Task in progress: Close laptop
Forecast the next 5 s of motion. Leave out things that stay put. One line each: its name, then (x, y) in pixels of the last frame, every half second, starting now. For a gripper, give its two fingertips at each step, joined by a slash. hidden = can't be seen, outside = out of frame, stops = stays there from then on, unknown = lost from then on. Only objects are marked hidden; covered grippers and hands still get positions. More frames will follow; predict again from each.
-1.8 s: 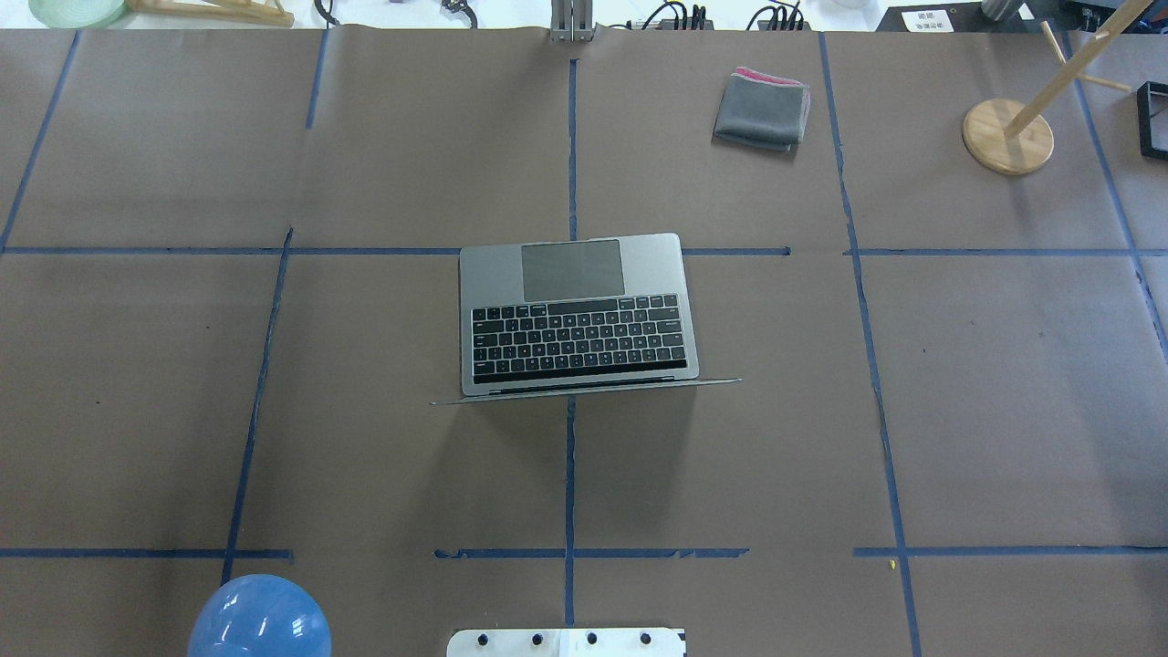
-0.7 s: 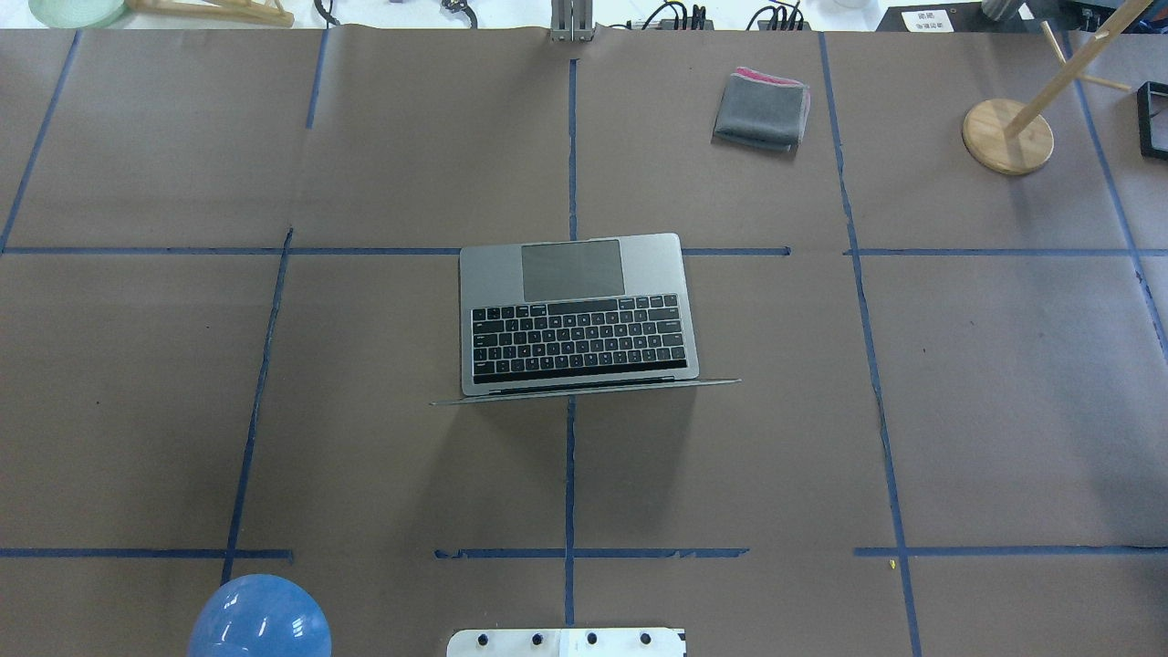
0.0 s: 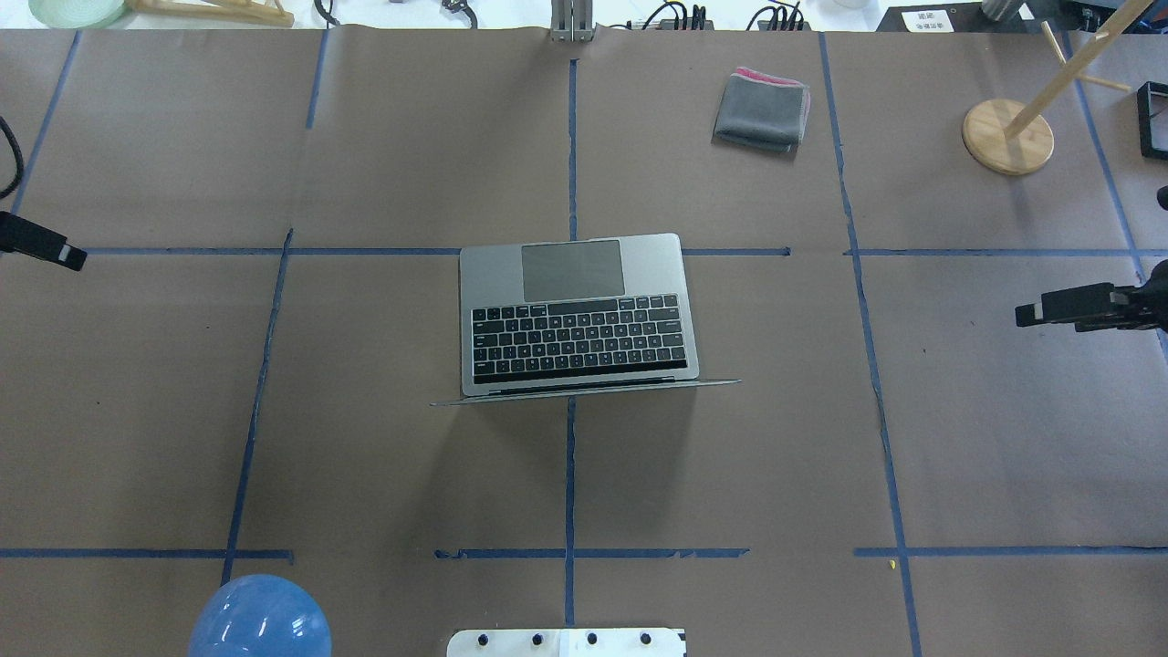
robot's left gripper: (17, 245)/(80, 262) (180, 352)/(235, 365) (286, 454)/(338, 464) (351, 487)/(388, 494) (414, 490)/(415, 490) (435, 472)/(435, 473) (456, 442)/(457, 442) (456, 412)/(456, 411) (445, 374)/(446, 373) (445, 346)/(445, 346) (456, 327)/(457, 327)
robot's right gripper: (1018, 318)/(1073, 322) (929, 385)/(977, 387) (860, 446)/(904, 449) (816, 497)/(834, 497) (754, 494)/(754, 494) (712, 474)/(712, 474) (718, 436)/(718, 436) (716, 400)/(716, 400) (702, 364)/(702, 364) (688, 320)/(688, 320) (684, 284)/(685, 284)

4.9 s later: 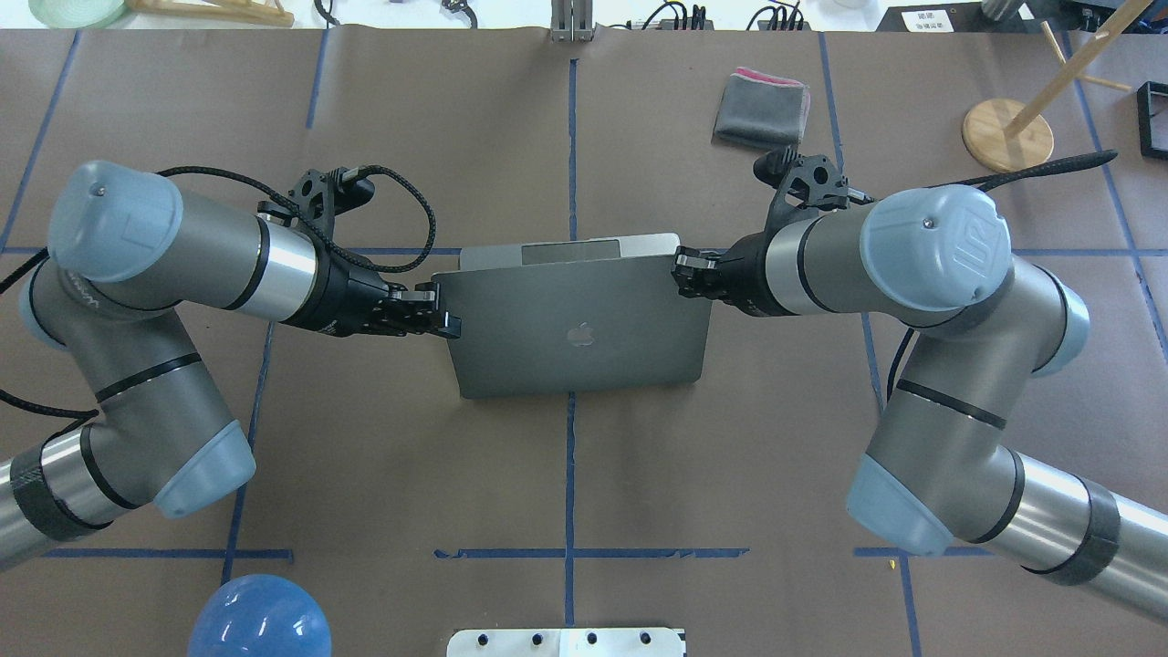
robot's left gripper: (455, 329)/(455, 329) (464, 307)/(465, 307) (467, 278)/(468, 278) (464, 269)/(464, 269) (419, 253)/(445, 246) (273, 213)/(331, 203) (77, 155)/(140, 166) outside outside outside outside
robot's right gripper: (684, 288)/(684, 288) (688, 264)/(688, 264) (690, 264)/(690, 264) (694, 273)/(694, 273) (697, 245)/(726, 254) (788, 210)/(859, 218) (964, 187)/(1039, 179) (1148, 198)/outside outside outside outside

